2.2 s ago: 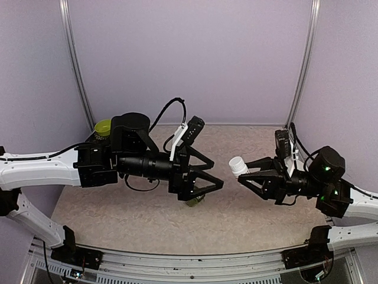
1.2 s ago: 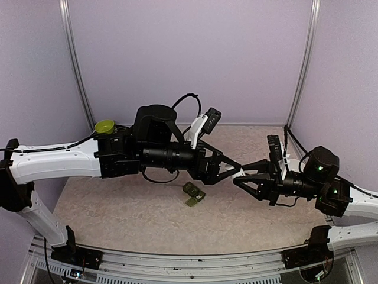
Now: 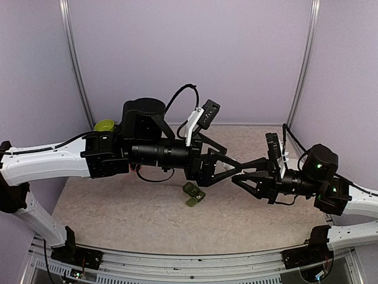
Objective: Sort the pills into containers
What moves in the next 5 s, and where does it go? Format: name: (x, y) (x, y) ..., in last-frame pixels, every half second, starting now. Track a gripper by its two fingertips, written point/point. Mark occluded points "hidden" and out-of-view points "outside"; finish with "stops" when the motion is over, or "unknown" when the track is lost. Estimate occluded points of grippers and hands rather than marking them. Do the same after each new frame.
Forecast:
small white pill bottle: (234, 169) (236, 168) (240, 167) (242, 166) (236, 167) stops
robot's left gripper: (226, 151)/(241, 167) (231, 152)/(248, 166) (226, 150)/(243, 164) (222, 153)/(237, 166) (221, 151)/(235, 162) (231, 158)/(243, 166) (232, 159)/(241, 165) (230, 154)/(239, 160) (230, 155)/(238, 160) (231, 158)/(237, 161) (231, 158)/(239, 163)

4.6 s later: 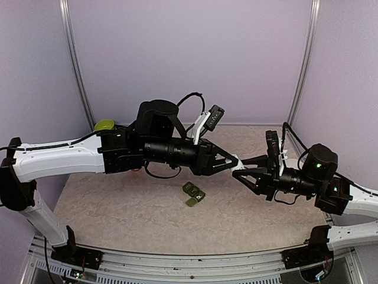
small white pill bottle: (237, 165) (237, 165) (238, 165) (239, 174) (240, 183) (240, 186) (235, 185) (214, 179) (185, 173) (157, 166) hidden
robot's left gripper: (232, 159)/(237, 163) (231, 159)/(239, 163) (232, 159)/(237, 162) (234, 165)/(236, 172) (236, 175)/(234, 190) (236, 179)/(235, 188) (235, 178)/(235, 187) (205, 168)/(209, 174) (155, 159)/(161, 161) (153, 163)/(159, 165) (152, 163)/(159, 165)
robot's right gripper: (234, 172)/(236, 165) (234, 172)/(236, 165) (235, 172)/(237, 165) (236, 180)/(235, 172) (241, 190)/(235, 184) (240, 192)/(234, 186) (239, 193)/(234, 184) (235, 192)/(237, 173) (231, 191)/(239, 173) stops

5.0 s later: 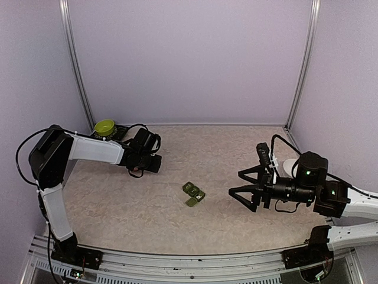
robot's left gripper: (151, 163)/(159, 165) (145, 159)/(166, 164) (160, 153)/(184, 160) (169, 178)/(189, 187) (171, 177)/(190, 185) (161, 183)/(180, 190) (164, 188)/(182, 195) (170, 183)/(187, 190) (175, 180)/(191, 187) (183, 177)/(198, 185) (199, 182)/(212, 192)
robot's right gripper: (230, 191)/(239, 174) (229, 191)/(239, 175) (223, 195)/(237, 178) (217, 206)/(232, 188) (207, 201)/(224, 183) (208, 187)/(226, 174) (204, 193)/(221, 179) (202, 197)/(217, 184) (199, 201)/(214, 187) (213, 184)/(229, 170) (218, 191)/(233, 178)

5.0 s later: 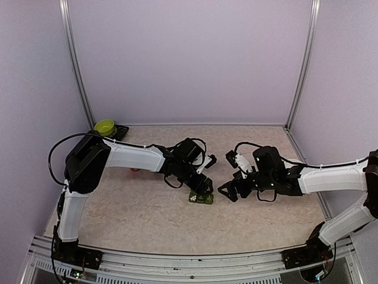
robot's left gripper: (199, 182)/(211, 192) (184, 156)/(202, 164) (174, 181)/(190, 188) (177, 180)/(192, 185) (183, 183)/(198, 186) (187, 184)/(201, 187) (190, 182)/(202, 185) (191, 184)/(202, 186) (192, 189)/(200, 190) (192, 191)/(198, 193) (191, 189)/(195, 191)
robot's right gripper: (219, 189)/(234, 176) (213, 203)/(225, 190) (210, 198)/(220, 191) (206, 201)/(215, 192) (204, 208)/(211, 191) (203, 208)/(209, 192) (202, 206)/(204, 197) stops

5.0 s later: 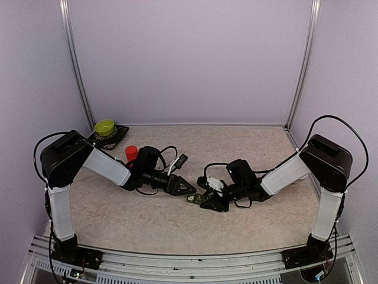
robot's left gripper: (191, 189)/(195, 191) (190, 187)/(195, 190) (194, 186)/(197, 190) (191, 192)/(195, 195) (183, 179)/(189, 181) (189, 181)/(195, 183) (192, 188)/(196, 190) (189, 194)/(195, 197) (191, 195)/(196, 198) stops

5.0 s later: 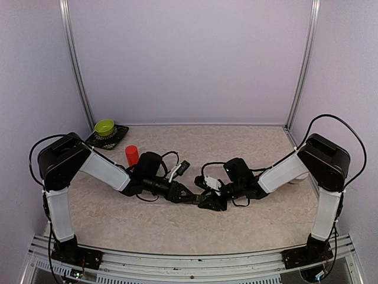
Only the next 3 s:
green pill organizer: (196, 199) (196, 197) (193, 181) (193, 177) stops
robot's left gripper: (191, 196)/(195, 198) (177, 168)/(187, 171) (160, 172)/(170, 178) (152, 179)/(162, 184) (143, 170)/(157, 175) (100, 146)/(122, 144) (83, 150)/(105, 146)
robot's right gripper: (199, 207)/(201, 199) (199, 204)/(201, 196) (197, 186)/(198, 178) (196, 186)/(197, 173) (207, 174)/(215, 154) (257, 147)/(279, 140) (272, 149)/(296, 145)

